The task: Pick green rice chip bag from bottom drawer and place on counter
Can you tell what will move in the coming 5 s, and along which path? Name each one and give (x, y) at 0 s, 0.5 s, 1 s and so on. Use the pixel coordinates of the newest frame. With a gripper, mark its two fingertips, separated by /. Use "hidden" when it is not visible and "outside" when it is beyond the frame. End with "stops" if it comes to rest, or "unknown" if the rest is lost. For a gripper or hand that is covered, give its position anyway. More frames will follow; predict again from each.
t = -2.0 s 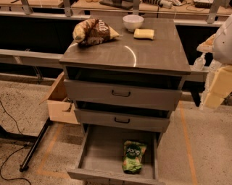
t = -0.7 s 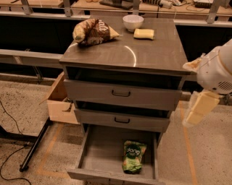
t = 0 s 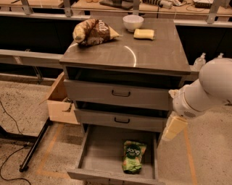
robot gripper: (165, 139)/(169, 92) (163, 140)/(170, 94) (158, 145)/(167, 105) (151, 151)/(164, 119) (145, 156)/(160, 134) (138, 161)/(154, 141) (137, 162)/(153, 143) (134, 160)/(148, 145) (130, 163)/(143, 149) (127, 165)/(139, 152) (126, 165)/(138, 153)

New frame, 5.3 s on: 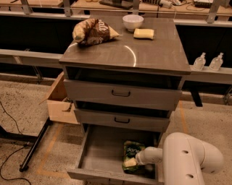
green rice chip bag: (133, 156) (132, 154) (133, 151) (134, 148) (136, 146) (138, 143) (139, 139) (139, 136) (137, 128) (134, 116) (134, 104)
robot gripper: (125, 165)/(137, 154) (126, 162)/(135, 155) (130, 158)/(137, 152) (133, 155)/(139, 149) (137, 153)/(142, 145) (142, 150)/(146, 141) (144, 147)/(148, 137) (144, 145)/(148, 134) (143, 137)/(147, 126) (142, 127)/(145, 114) (142, 115)/(146, 102)

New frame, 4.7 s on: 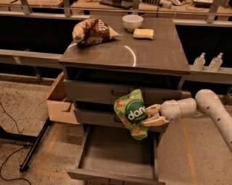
green rice chip bag: (133, 113) (133, 99) (132, 84) (136, 64) (139, 49) (144, 45) (151, 38) (149, 35) (145, 33) (141, 36) (138, 39)
robot gripper: (142, 123)/(145, 111) (142, 110)/(146, 97) (142, 95)/(145, 82) (145, 75)/(150, 62) (148, 60)/(153, 47) (153, 56)/(158, 43) (159, 49)/(165, 37) (154, 46)/(161, 35) (149, 44)/(156, 34) (146, 44)/(155, 31) (143, 43)/(153, 27)

